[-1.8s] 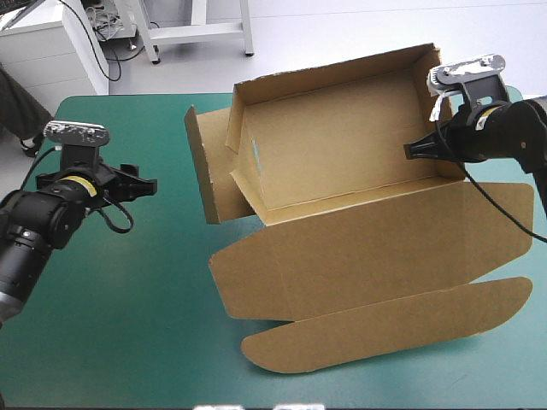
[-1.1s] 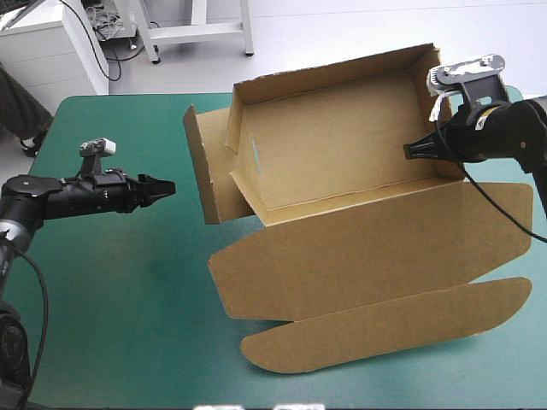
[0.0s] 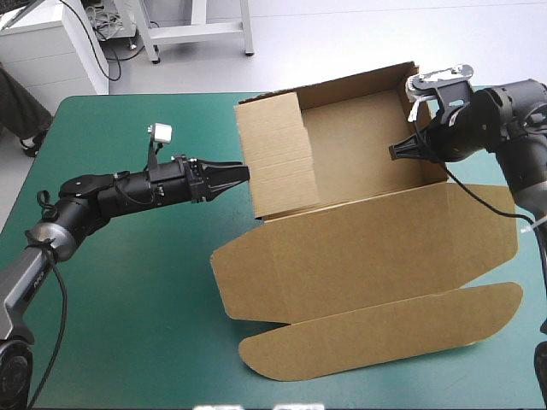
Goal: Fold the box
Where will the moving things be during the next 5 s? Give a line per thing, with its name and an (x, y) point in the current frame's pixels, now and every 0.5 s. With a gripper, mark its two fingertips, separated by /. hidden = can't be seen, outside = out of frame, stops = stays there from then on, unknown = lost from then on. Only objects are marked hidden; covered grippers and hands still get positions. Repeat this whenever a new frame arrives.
brown cardboard box: (362, 225) (352, 225) (326, 228) (302, 243) (292, 246) (286, 255) (286, 254) (287, 252) (288, 250) (295, 249) (302, 249)
left gripper: (248, 170)/(249, 177) (255, 148)/(256, 155) (238, 151)/(241, 156) (208, 165)/(215, 168) (203, 167)/(211, 170) (206, 176)/(214, 177) (210, 177)/(217, 179) (211, 177)/(219, 179) (213, 176)/(221, 178) (225, 179)/(233, 182) (227, 166)/(234, 170)
right gripper: (416, 146)/(423, 145) (410, 146)/(416, 145) (381, 151)/(388, 151) (354, 162)/(361, 161) (345, 168)/(352, 167) (340, 177)/(347, 176) (337, 177)/(345, 176) (335, 178)/(350, 175) (333, 180)/(355, 175) (335, 174)/(367, 166) (343, 156)/(377, 145)

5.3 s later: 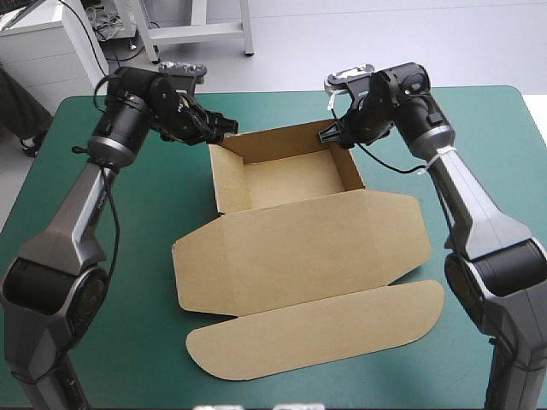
brown cardboard box: (302, 249) (302, 249) (302, 249) (302, 249) (302, 249) (314, 245) (373, 229) (445, 219) (467, 220) stops
left gripper: (215, 138)/(221, 141) (177, 189)/(184, 192) (140, 239)/(146, 243) (104, 289)/(109, 294) (109, 331)/(116, 335) (113, 338)/(120, 343) stops
right gripper: (346, 146)/(382, 136) (348, 146)/(384, 135) (349, 145)/(385, 134) (350, 145)/(387, 134) (347, 166)/(373, 159) (357, 164)/(365, 163) (427, 156)/(434, 156) (523, 160)/(525, 162) (545, 166)/(545, 170) outside (494, 119)/(545, 108)

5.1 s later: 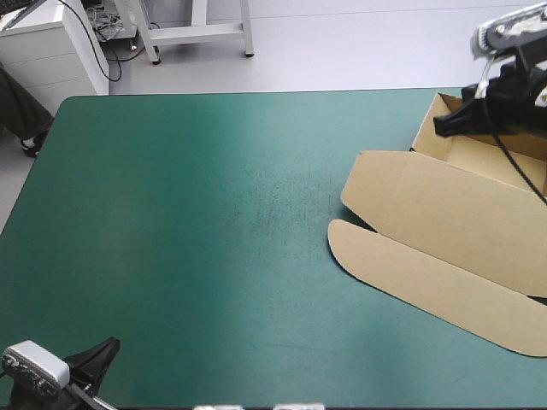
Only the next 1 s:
right gripper: (494, 119)/(545, 108) (466, 221)/(509, 211) (469, 314)/(476, 312)

